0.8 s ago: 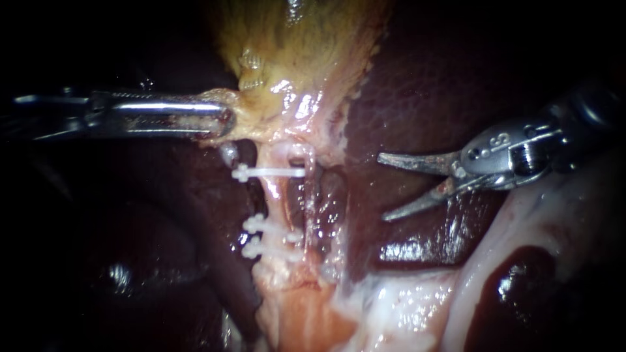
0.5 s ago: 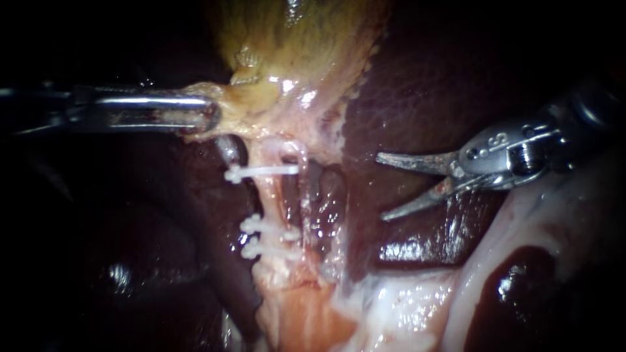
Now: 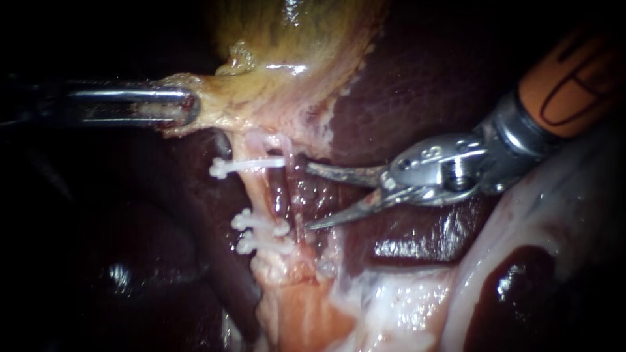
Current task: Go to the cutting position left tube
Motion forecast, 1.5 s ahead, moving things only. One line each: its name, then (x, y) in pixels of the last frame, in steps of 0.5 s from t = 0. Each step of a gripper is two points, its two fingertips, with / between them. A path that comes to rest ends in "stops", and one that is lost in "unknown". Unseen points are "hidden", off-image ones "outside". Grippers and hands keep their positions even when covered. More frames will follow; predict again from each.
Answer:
right gripper: (306, 167)/(305, 228) (279, 174)/(270, 226) (242, 179)/(224, 220) (199, 192)/(191, 235)

